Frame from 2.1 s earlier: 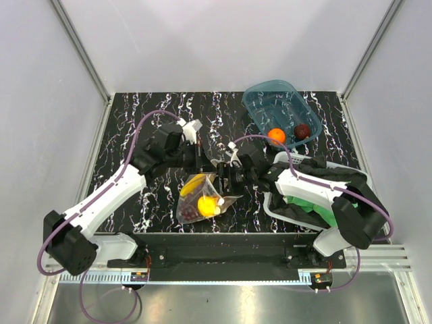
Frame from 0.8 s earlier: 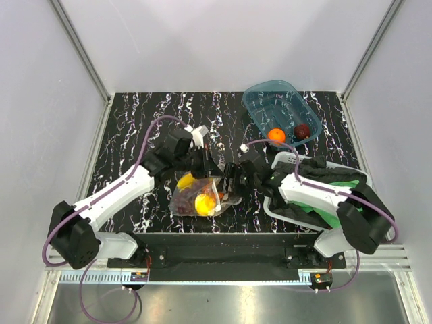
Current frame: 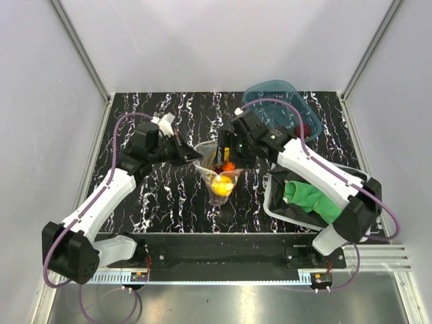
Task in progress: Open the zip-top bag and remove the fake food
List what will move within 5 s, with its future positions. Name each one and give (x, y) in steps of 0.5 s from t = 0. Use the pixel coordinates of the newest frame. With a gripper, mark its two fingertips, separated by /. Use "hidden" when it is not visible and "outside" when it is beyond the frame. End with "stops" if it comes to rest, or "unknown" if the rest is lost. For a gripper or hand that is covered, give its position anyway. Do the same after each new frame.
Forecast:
clear polka-dot zip-top bag: (219, 171) (210, 175) (213, 175) (213, 176) (214, 177) (216, 180) (213, 175) (212, 173) (213, 170) (210, 169) (183, 177)
yellow fake pear: (222, 186) (217, 186) (217, 188) (217, 188) (217, 189) (217, 191) (212, 179) (215, 152) (258, 151) (236, 150) (226, 153)
small orange fake pumpkin: (228, 169) (215, 169) (220, 172) (223, 169) (221, 169) hidden (217, 169) (217, 165) (218, 162) (217, 162) (186, 173)
bunch of dark red fake grapes: (217, 178) (211, 178) (213, 184) (213, 183) (214, 185) (215, 189) (214, 189) (213, 187) (214, 185) (214, 186) (184, 193)
yellow fake bananas: (220, 162) (209, 163) hidden (211, 169) (209, 171) hidden (205, 170) (206, 167) (207, 165) (205, 166) (171, 180)
robot's left gripper: (202, 156)/(202, 156) (189, 164)/(189, 164) (193, 160)/(193, 160) (195, 159)/(195, 159) (196, 157)/(196, 157) (197, 158)/(197, 158) (196, 158)/(196, 158) (195, 160)/(195, 160) (195, 163)/(195, 163) (194, 161)/(194, 161) (178, 157)/(178, 157)
robot's right gripper: (215, 164)/(234, 167) (201, 169)/(219, 167) (210, 183)/(225, 179) (206, 175)/(218, 171) (212, 188)/(224, 182) (211, 194)/(227, 188) (207, 175)/(216, 172) (208, 151)/(218, 148) (268, 104)/(270, 104) (257, 131)/(270, 132) (225, 133)/(244, 133)

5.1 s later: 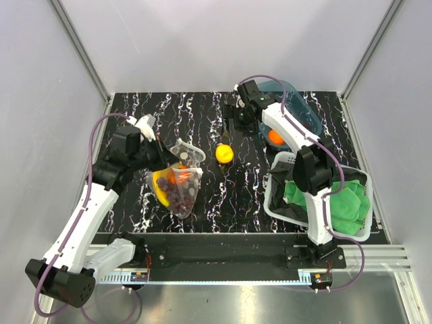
clear polka-dot zip-top bag: (178, 179) (184, 180) (193, 179) (208, 171) (210, 171) (209, 172) (208, 172) (208, 175) stops
yellow fake pear: (225, 153) (226, 152) (238, 145) (281, 119) (287, 112) (276, 106) (264, 101) stops
small orange fake pumpkin: (179, 176) (187, 178) (198, 178) (215, 167) (216, 165) (215, 165) (215, 165) (217, 167) (218, 167) (215, 169) (215, 168)
bunch of dark red fake grapes: (178, 194) (180, 196) (187, 195) (205, 186) (208, 185) (207, 185) (207, 184) (207, 185) (209, 189) stops
yellow fake bananas: (164, 183) (172, 180) (182, 177) (203, 167) (205, 166) (204, 167) (202, 168) (200, 172) (199, 175) (197, 178) (196, 179)
robot's left gripper: (178, 159)/(178, 159) (180, 162)/(180, 162) (190, 154)/(190, 154) (196, 159)/(196, 159) (193, 166)/(193, 166) (192, 165)/(192, 165) stops
robot's right gripper: (223, 136)/(242, 136) (218, 151)/(236, 150) (225, 150)/(239, 149) (276, 114)/(292, 115) (285, 118)/(306, 119) (225, 126)/(246, 122) (208, 151)/(216, 147) (207, 169)/(218, 162) (206, 170)/(222, 158) (204, 171)/(220, 158) (205, 168)/(216, 159)

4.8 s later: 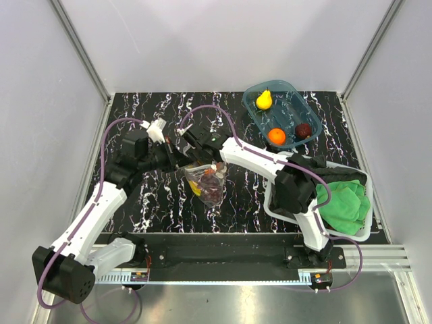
small orange fake pumpkin: (213, 169) (215, 162) (210, 143) (250, 117) (289, 116) (293, 127) hidden hidden (293, 134) stops
yellow fake bananas: (196, 179) (196, 176) (199, 170) (200, 167) (200, 169) (200, 172) (200, 172) (200, 172) (199, 175) (196, 181) (194, 183)
robot's right gripper: (204, 169)/(216, 158) (206, 166)/(218, 157) (203, 151)/(218, 144) (243, 97)/(260, 96) (291, 121)/(306, 123) (285, 124)/(305, 128) (269, 125)/(288, 126) (208, 146)/(217, 144) (202, 166)/(207, 165) (206, 183)/(213, 182) (202, 184)/(213, 181)

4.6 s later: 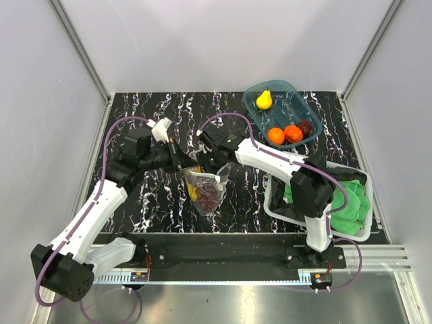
clear polka-dot zip-top bag: (206, 182) (205, 184) (205, 184) (205, 182) (216, 177) (215, 177) (215, 176) (215, 178) (214, 178) (215, 177) (217, 176)
bunch of dark red fake grapes: (207, 197) (207, 197) (208, 197) (209, 194) (213, 170) (207, 145) (232, 105) (281, 110) (287, 114) stops
yellow fake bananas: (195, 182) (193, 184) (192, 183) (193, 180) (214, 188) (221, 181) stops
robot's left gripper: (198, 163)/(198, 163) (198, 164)/(198, 164) (198, 167)/(198, 167) (198, 167)/(198, 167) (198, 167)/(198, 167) (198, 169)/(198, 169) (198, 170)/(198, 170) (198, 173)/(198, 173) (197, 171)/(197, 171) (199, 170)/(199, 170) (203, 167)/(203, 167)
robot's right gripper: (204, 183)/(212, 181) (201, 185)/(213, 182) (200, 187)/(210, 184) (206, 184)/(207, 184) (207, 168)/(208, 168) (203, 136)/(203, 136) (234, 88)/(235, 88) (285, 95)/(286, 95) (277, 101)/(293, 103) (263, 111)/(281, 113) (218, 138)/(230, 136)

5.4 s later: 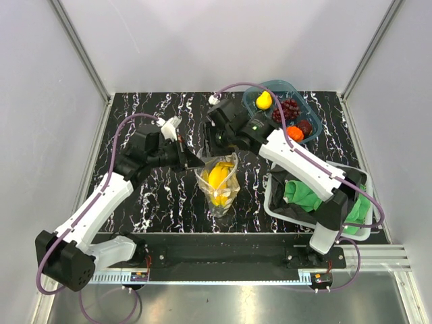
clear polka-dot zip-top bag: (218, 181) (219, 183) (220, 185) (222, 186) (224, 184) (221, 179) (218, 173) (217, 171) (213, 169) (208, 163) (197, 161)
yellow fake bananas: (219, 182) (218, 185) (219, 186) (221, 187) (221, 187) (214, 178) (208, 169) (208, 164) (209, 159) (213, 157) (218, 166)
robot's left gripper: (204, 164)/(204, 164) (205, 162)/(205, 162) (205, 163)/(205, 163) (204, 166)/(204, 166) (206, 164)/(206, 164) (208, 163)/(208, 163) (209, 153)/(212, 152) (188, 163)/(203, 162) (191, 180)/(193, 180) (178, 175)/(178, 175) (161, 165)/(161, 165)
robot's right gripper: (204, 154)/(211, 154) (214, 173)/(225, 167) (213, 168)/(226, 156) (217, 172)/(230, 160) (221, 172)/(235, 159) (227, 169)/(231, 165) (228, 161)/(230, 160) (230, 166)/(233, 165) (232, 166)/(234, 165) (239, 164)/(241, 163) (233, 175)/(235, 175)

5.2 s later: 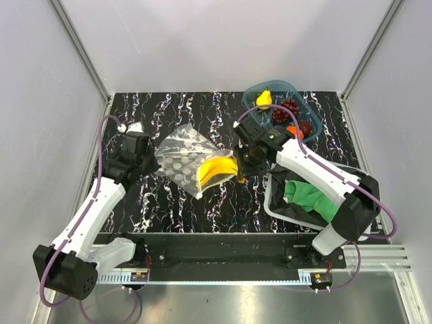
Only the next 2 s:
clear polka-dot zip-top bag: (193, 161) (183, 163) stops
yellow fake bananas: (220, 169) (251, 141) (271, 111) stops
robot's left gripper: (155, 164)/(155, 164) (142, 164)/(152, 162) (152, 168)/(172, 164) (165, 175)/(184, 176) (187, 181)/(204, 186)
robot's right gripper: (241, 178)/(243, 177) (272, 161)/(274, 162) (289, 124)/(291, 124) (277, 116)/(296, 120) (277, 137)/(299, 144)

